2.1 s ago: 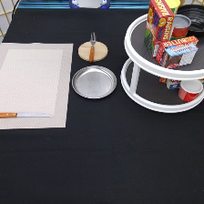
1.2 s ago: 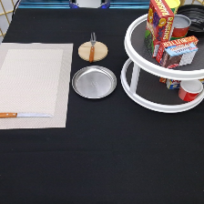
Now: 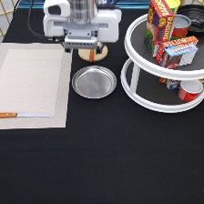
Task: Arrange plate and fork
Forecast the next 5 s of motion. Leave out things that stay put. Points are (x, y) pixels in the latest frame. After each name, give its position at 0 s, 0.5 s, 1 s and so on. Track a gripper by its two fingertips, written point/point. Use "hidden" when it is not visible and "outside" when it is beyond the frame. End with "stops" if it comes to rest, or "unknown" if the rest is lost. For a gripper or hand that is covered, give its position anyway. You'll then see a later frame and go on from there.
round metal plate: (94, 82) (94, 82) (94, 82) (94, 82) (92, 83) (89, 84) (85, 85) (75, 84) (65, 83) (55, 81) (47, 80)
gripper: (71, 53)/(96, 54) (75, 65)/(98, 66) (80, 75)/(102, 75) (80, 83)/(102, 82) (78, 87)/(99, 85) (75, 87)/(96, 85) (71, 86)/(92, 85) (63, 84)/(84, 83) (53, 83)/(73, 80) (43, 81)/(64, 79) (36, 80)/(56, 78)

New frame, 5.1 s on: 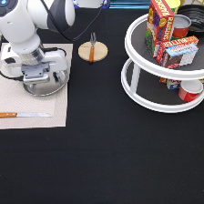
round metal plate: (46, 80) (38, 81) (32, 80) (25, 80) (23, 80) stops
gripper: (34, 80)/(55, 78) (27, 81)/(48, 80) (21, 81)/(42, 81) (13, 78)/(34, 79) (15, 78)/(36, 80) (12, 75)/(36, 75) (24, 68)/(49, 69) (34, 58)/(59, 57) (43, 48)/(67, 47) (60, 38)/(83, 35) (75, 31)/(97, 28)

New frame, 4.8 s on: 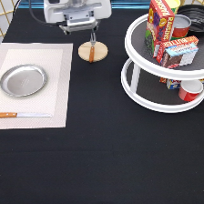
gripper: (71, 33)/(94, 30) (75, 31)/(97, 27) (77, 33)/(97, 31) (81, 36)/(101, 37) (82, 39)/(101, 39) (83, 43)/(102, 43) (84, 47)/(102, 48) (84, 49)/(102, 49) (84, 50)/(102, 50) (84, 52)/(102, 52) (84, 52)/(99, 52)

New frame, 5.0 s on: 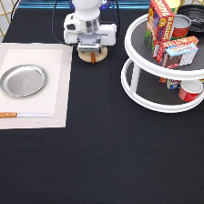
wooden-handled fork: (93, 48) (90, 48) (86, 43) (76, 39) (65, 39) (61, 40) (57, 40) (49, 41) (38, 45) (38, 52) (38, 55)
gripper: (84, 52)/(99, 52) (87, 52)/(91, 52) (86, 48)/(89, 49) (72, 44)/(75, 44) (60, 44)/(63, 44) (58, 43)/(60, 44) (53, 42)/(54, 44) (45, 41)/(45, 43) (33, 45)/(33, 47) (31, 52)/(30, 54) (34, 54)/(33, 56)

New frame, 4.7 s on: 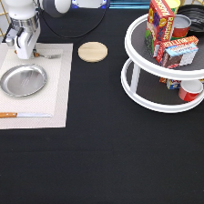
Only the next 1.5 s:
gripper: (33, 54)/(32, 56) (33, 54)/(32, 56) (34, 54)/(33, 60) (34, 45)/(32, 55)

